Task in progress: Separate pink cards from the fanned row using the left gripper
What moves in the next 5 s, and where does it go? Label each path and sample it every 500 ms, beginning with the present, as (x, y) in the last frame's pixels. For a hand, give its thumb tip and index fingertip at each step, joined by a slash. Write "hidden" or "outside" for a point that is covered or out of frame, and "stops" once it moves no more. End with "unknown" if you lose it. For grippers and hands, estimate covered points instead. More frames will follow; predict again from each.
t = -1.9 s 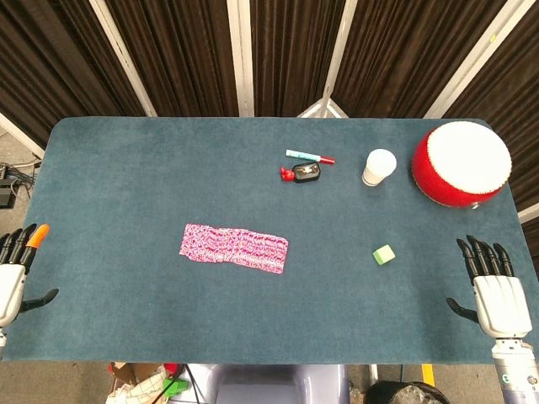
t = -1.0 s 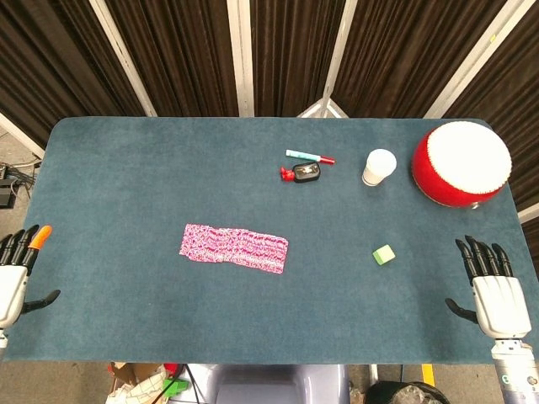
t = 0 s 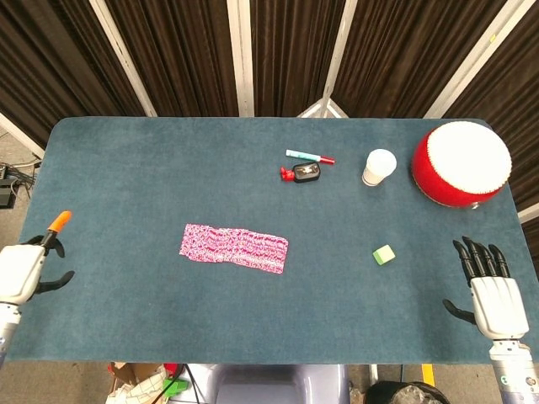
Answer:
pink patterned playing card: (193, 241) (193, 241) (193, 241) (193, 241) (193, 241) (193, 241) (193, 241) (189, 241) (183, 241) (174, 239) (163, 238)
left robot hand: (73, 272)/(69, 212) (117, 267)/(127, 225) (149, 270)/(161, 232) (169, 276)/(180, 241) (179, 277)/(190, 244) (180, 278)/(191, 244) (179, 279)/(190, 246) (175, 278)/(186, 244) (167, 277)/(178, 242) (159, 276)/(170, 241) (149, 276)/(158, 241)

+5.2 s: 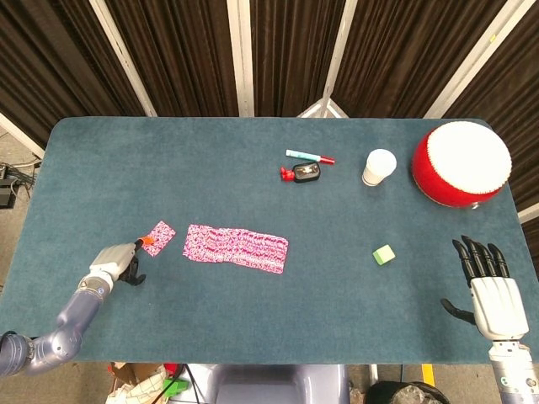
pink patterned playing card: (196, 241) (196, 241) (196, 241) (196, 241) (196, 241) (196, 241) (196, 240) (195, 239) (194, 237) (193, 231) (192, 226)
left robot hand: (145, 276)/(153, 241) (138, 276)/(145, 241) (135, 275)/(141, 239) (142, 272)/(150, 235) (167, 274)/(177, 237) (180, 279)/(190, 241) (183, 280)/(193, 241) (181, 279)/(191, 241) (180, 277)/(190, 238) (180, 273)/(190, 233) (180, 268)/(188, 228)

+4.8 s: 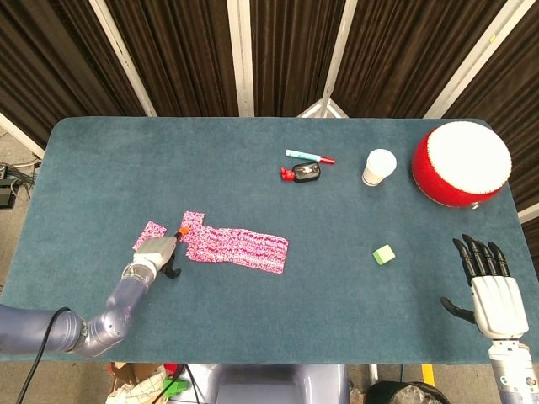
pink patterned playing card: (192, 227) (191, 224) (190, 215) (190, 205) stops
left robot hand: (179, 269)/(189, 229) (180, 266)/(188, 225) (180, 258)/(187, 217) (182, 251)/(187, 208) (179, 246)/(184, 204) (177, 250)/(183, 207) (172, 261)/(181, 218) (178, 270)/(188, 230) (181, 277)/(193, 238) (181, 280)/(195, 241) (178, 283)/(194, 244)

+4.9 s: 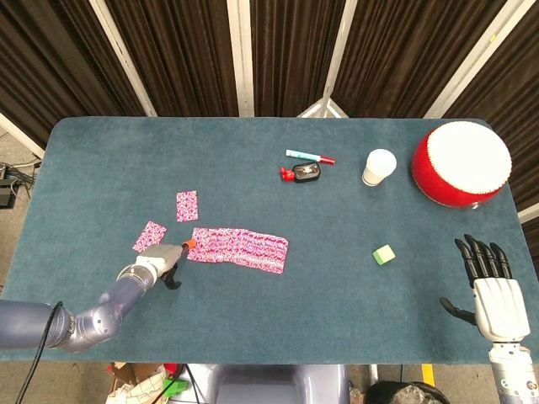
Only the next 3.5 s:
pink patterned playing card: (200, 245) (194, 250) (188, 258) (184, 267) (184, 277) (182, 284) stops
left robot hand: (179, 283)/(195, 243) (173, 285)/(189, 247) (164, 293)/(183, 254) (157, 302)/(179, 262) (156, 314)/(180, 273) (153, 320)/(178, 279) (152, 319)/(177, 278) (123, 284)/(143, 238)

